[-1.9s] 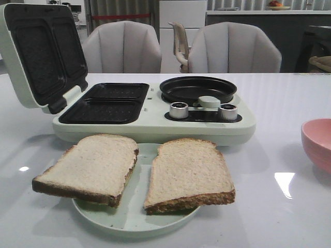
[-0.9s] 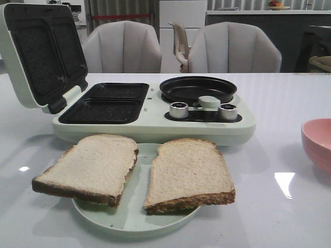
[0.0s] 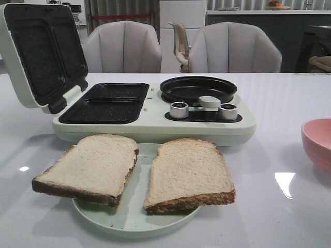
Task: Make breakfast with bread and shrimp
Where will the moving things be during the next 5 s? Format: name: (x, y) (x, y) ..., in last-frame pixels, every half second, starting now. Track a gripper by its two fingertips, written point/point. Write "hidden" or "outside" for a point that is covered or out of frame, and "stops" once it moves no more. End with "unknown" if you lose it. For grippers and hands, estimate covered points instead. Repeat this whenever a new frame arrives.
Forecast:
bread slice with dark crust: (89, 169) (89, 169) (89, 169) (89, 169) (89, 169) (89, 169) (92, 162) (106, 73) (115, 65) (121, 64) (119, 78)
robot's left gripper: outside outside outside outside (20, 127)/(10, 192) (60, 145)/(49, 197) (57, 166)/(54, 186) (42, 52)/(45, 69) (73, 21)/(76, 33) (92, 48)/(95, 57) (94, 46)/(100, 67)

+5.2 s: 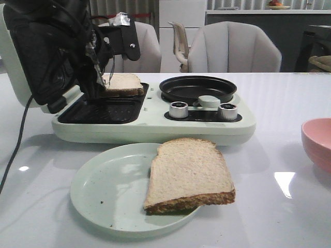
bread slice with golden crust: (189, 175) (189, 175) (189, 175) (189, 175) (189, 175) (189, 175) (186, 175) (172, 145) (129, 72) (103, 76) (102, 99)
robot's left gripper: (93, 43)/(100, 70) (68, 9)/(85, 38) outside outside outside outside outside outside outside outside outside
robot's right gripper: outside outside outside outside (279, 117)/(316, 144) (208, 167)/(243, 188) (193, 165)/(220, 182) (193, 153)/(205, 161) (143, 19)/(153, 31) (108, 62)/(117, 70) (102, 78)/(122, 94)

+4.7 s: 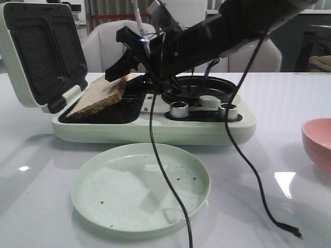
bread slice with golden crust: (100, 97) (104, 100) (107, 102) stops
mint green sandwich maker lid: (43, 57) (43, 57) (43, 57) (43, 57) (43, 57) (43, 57) (46, 57) (61, 60) (77, 63) (91, 68) (99, 80)
robot's right gripper: (107, 79)/(121, 91) (105, 81)/(125, 94) (170, 24)/(197, 29) (283, 57)/(323, 53) outside stops

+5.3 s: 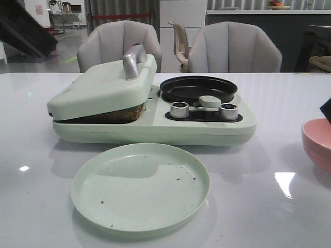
pink bowl: (321, 145) (321, 145) (321, 145) (321, 145) (321, 145) (320, 141) (315, 127) (295, 87) (258, 30) hidden hidden
robot's left gripper: (29, 35)/(33, 32) outside outside outside outside outside outside outside outside outside outside

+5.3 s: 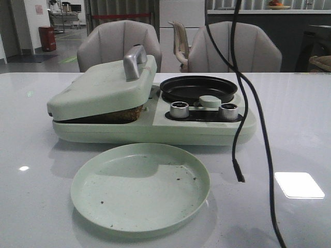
pink bowl: hidden (206, 27) (211, 27) (213, 18) (288, 48) (318, 128) (318, 131) (320, 139) (322, 144) stops
orange shrimp pieces: hidden (205, 53) (206, 59) (199, 89) (198, 96) stops

